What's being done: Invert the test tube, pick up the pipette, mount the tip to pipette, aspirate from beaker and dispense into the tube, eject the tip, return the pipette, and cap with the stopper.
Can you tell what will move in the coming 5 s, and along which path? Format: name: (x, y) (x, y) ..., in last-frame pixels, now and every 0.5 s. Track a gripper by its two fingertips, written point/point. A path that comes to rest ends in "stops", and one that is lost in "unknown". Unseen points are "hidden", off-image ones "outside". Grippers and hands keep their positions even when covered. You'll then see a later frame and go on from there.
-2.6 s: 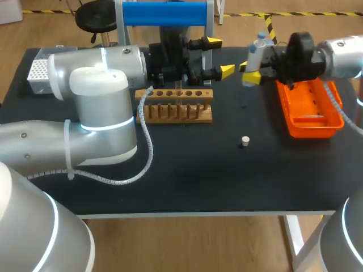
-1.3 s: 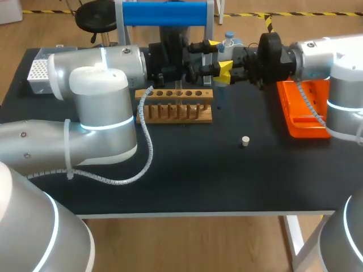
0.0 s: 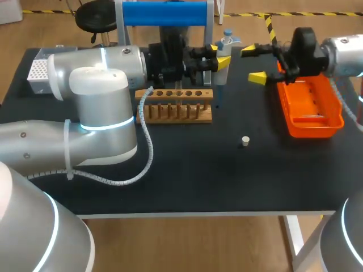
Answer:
white and blue pipette: (223, 63) (223, 63) (223, 63) (223, 63) (223, 63) (223, 63) (223, 63) (208, 62) (152, 61) (117, 52) (119, 39)
robot's left gripper: (227, 52)/(230, 57) (227, 52)/(230, 57) (227, 52)/(230, 57) (227, 52)/(230, 57) (227, 52)/(230, 57) (227, 52)/(230, 57) (227, 52)/(230, 57) (210, 51)/(214, 56) (148, 52)/(154, 56) (112, 39)/(118, 43) (111, 22)/(118, 25)
robot's right gripper: (247, 75)/(240, 54) (232, 50)/(234, 32) (207, 36)/(214, 19) (193, 29)/(200, 13) (188, 30)/(195, 15) stops

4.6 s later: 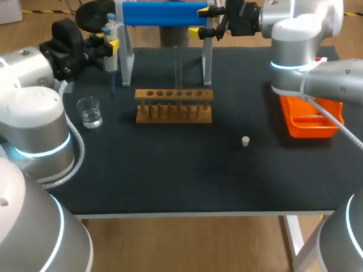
white and blue pipette: (111, 50) (121, 37) (131, 23) (138, 16) (140, 14) (139, 14) (137, 15) (137, 17) (137, 20) (138, 22) (138, 24)
robot's left gripper: (110, 36)/(116, 40) (114, 19)/(120, 22) (129, 9)/(136, 11) (138, 5)/(145, 7) (137, 2)/(144, 4) (134, 6)/(141, 7) (134, 8)/(141, 9) (132, 7)/(139, 8) (132, 7)/(139, 8) (133, 11)/(140, 11) (132, 14)/(141, 14)

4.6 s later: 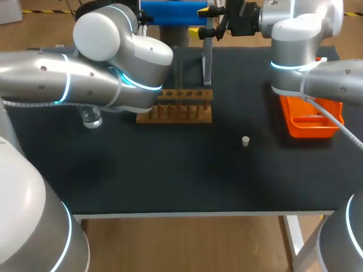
robot's left gripper: (133, 12)/(140, 12) (130, 14)/(143, 14) (129, 5)/(156, 6) (136, 2)/(163, 8) (151, 5)/(172, 17) (159, 9)/(171, 28) (165, 31)/(164, 49) (169, 39)/(170, 56) (172, 50)/(176, 67) (173, 55)/(179, 72) (173, 59)/(179, 76)

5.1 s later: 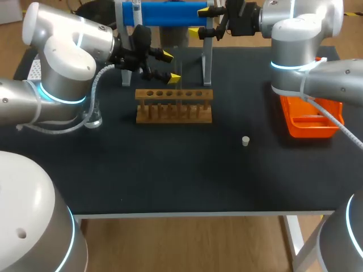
robot's left gripper: (173, 60)/(180, 77) (177, 61)/(183, 77) (177, 61)/(184, 77) (179, 59)/(185, 77) (182, 63)/(188, 82) (185, 66)/(190, 85) (186, 70)/(190, 88) stops
robot's right gripper: (188, 31)/(196, 15) (188, 31)/(196, 15) (188, 31)/(196, 15) (188, 31)/(196, 15) (188, 31)/(196, 15) (188, 31)/(196, 15) (188, 31)/(196, 15) (188, 31)/(196, 15) (188, 31)/(196, 15) (190, 31)/(198, 15) (219, 54)/(226, 35)

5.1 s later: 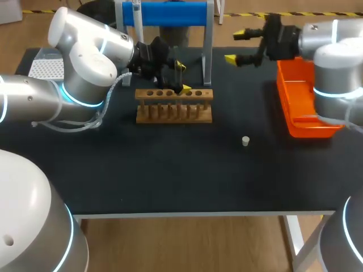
robot's right gripper: (226, 59)/(233, 40) (257, 88)/(264, 67) (271, 120)/(280, 100) (271, 129)/(281, 109) (272, 131)/(282, 111) (260, 142)/(272, 123) (249, 146)/(262, 128) (242, 149)/(255, 131) (239, 147)/(252, 132) (240, 145)/(249, 134) (239, 143)/(247, 135)

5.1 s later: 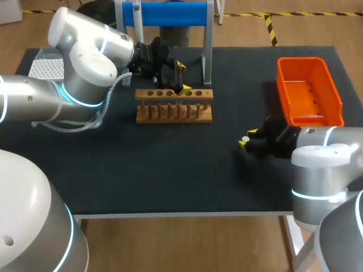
small white stopper: (246, 141) (246, 141) (246, 141) (244, 137) (242, 120) (241, 96) (233, 76) (221, 68) (221, 66) (216, 64) (206, 61)
robot's right gripper: (239, 143)/(246, 135) (238, 144)/(245, 136) (238, 143)/(244, 136) (239, 140)/(242, 137) (238, 120)/(241, 117) (237, 94)/(239, 90) (226, 78)/(227, 73) (215, 72)/(215, 67) (215, 71)/(215, 67) (211, 69)/(211, 65) (198, 63)/(198, 59)

